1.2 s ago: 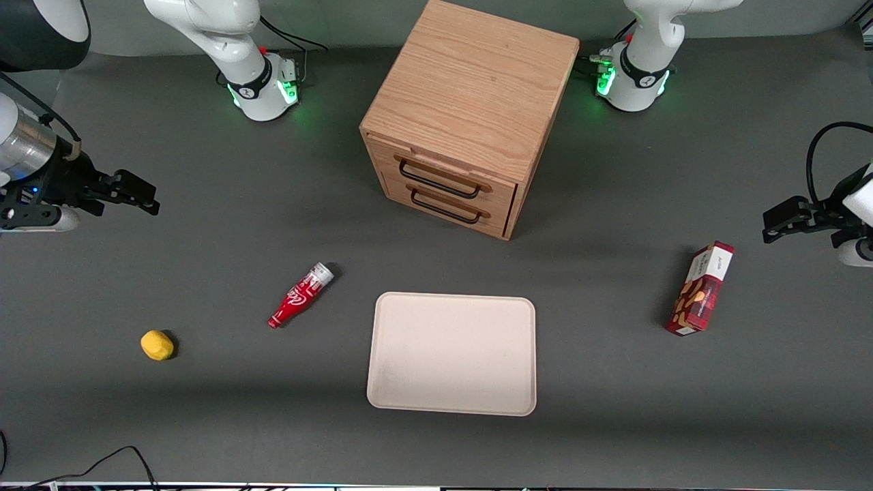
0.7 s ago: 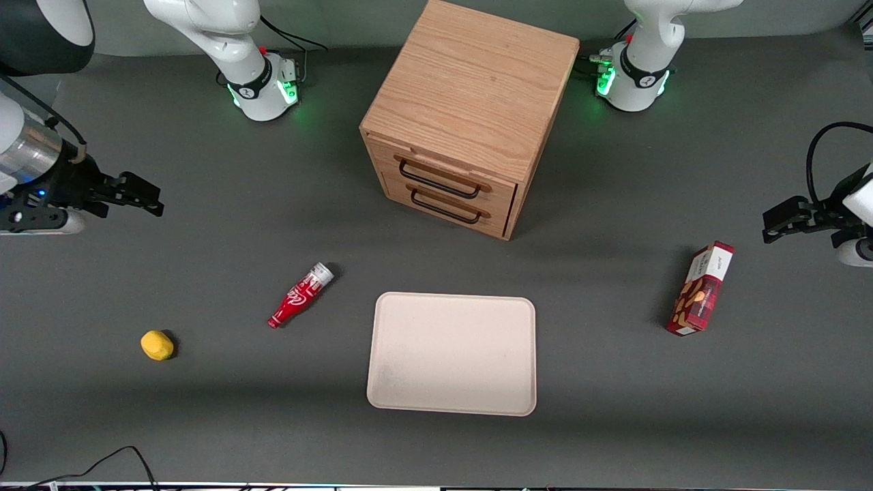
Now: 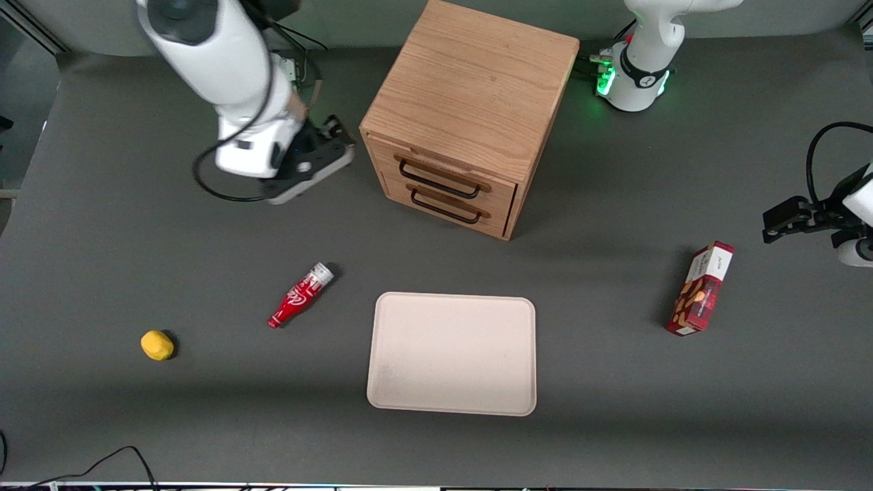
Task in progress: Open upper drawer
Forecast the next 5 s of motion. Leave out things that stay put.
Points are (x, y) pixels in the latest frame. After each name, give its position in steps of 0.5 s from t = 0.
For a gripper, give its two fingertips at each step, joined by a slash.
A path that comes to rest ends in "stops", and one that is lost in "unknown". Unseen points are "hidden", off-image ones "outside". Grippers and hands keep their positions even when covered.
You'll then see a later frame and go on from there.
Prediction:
wooden upper drawer with black handle: (462, 121) (462, 121) (462, 121) (462, 121) (462, 121) (462, 123) (456, 136) (443, 165) (431, 191) (422, 212) (420, 217)
gripper: (299, 191)/(344, 163) (377, 197)/(411, 163) (411, 202)/(439, 168) (410, 210)/(435, 175) (405, 216)/(430, 181) (413, 221)/(436, 185) (406, 239)/(429, 203) (379, 271)/(402, 234) (359, 295)/(383, 257) (340, 320)/(367, 281) (334, 327)/(362, 289)

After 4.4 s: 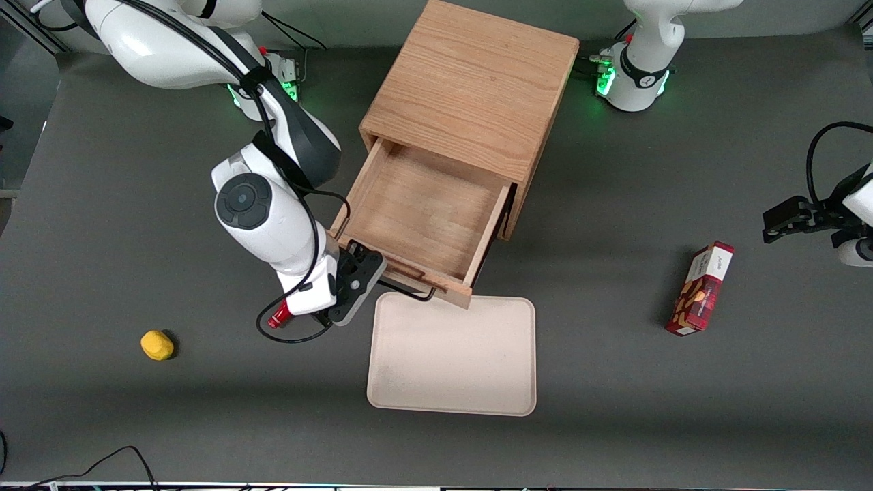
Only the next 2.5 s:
wooden upper drawer with black handle: (423, 210) (421, 216) (418, 221) stops
gripper: (342, 316)/(369, 278) (338, 323)/(365, 285) (331, 332)/(360, 293) (341, 332)/(372, 294) (273, 312)/(312, 274) (129, 231)/(183, 220)

